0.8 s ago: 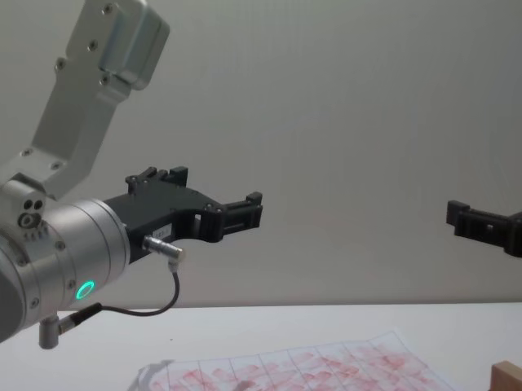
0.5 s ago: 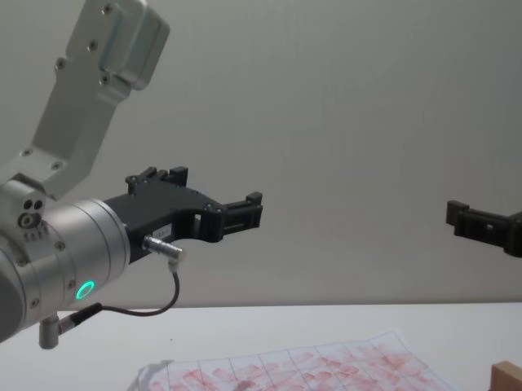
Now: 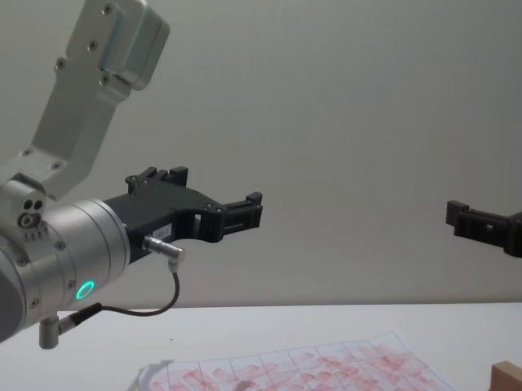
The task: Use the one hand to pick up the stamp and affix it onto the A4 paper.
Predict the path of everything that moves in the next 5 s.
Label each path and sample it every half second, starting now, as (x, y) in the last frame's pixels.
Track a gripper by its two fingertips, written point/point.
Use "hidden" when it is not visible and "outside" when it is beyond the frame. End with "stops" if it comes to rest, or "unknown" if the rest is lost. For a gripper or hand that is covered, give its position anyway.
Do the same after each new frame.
wooden stamp: (517, 388) (517, 388) (517, 388) (517, 388) (517, 388) (517, 388) (517, 388) (517, 388) (506, 372) (486, 347) (454, 341)
right gripper: (453, 213)/(520, 190) (474, 221)/(520, 199) outside outside outside outside (491, 386)/(520, 366) (496, 383)/(520, 369) (488, 365)/(511, 354) (471, 337)/(492, 327) (442, 330)/(461, 321)

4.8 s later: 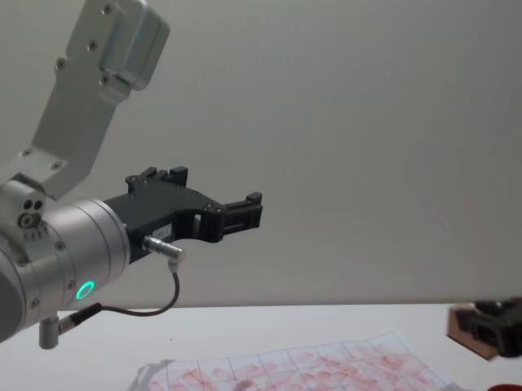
wooden stamp: (475, 332) (423, 356) (370, 380) (370, 389) (365, 389) (411, 367) (458, 342) (504, 327) (520, 347) (520, 365) (520, 377)
right gripper: (462, 320)/(481, 311) (413, 345)/(431, 336) (364, 371)/(382, 361) (360, 389)/(379, 388) (355, 389)/(373, 387) (402, 362)/(420, 356) (449, 332)/(468, 325) (498, 314)/(511, 306) (520, 336)/(520, 328) (520, 355)/(520, 347) (512, 367)/(520, 358)

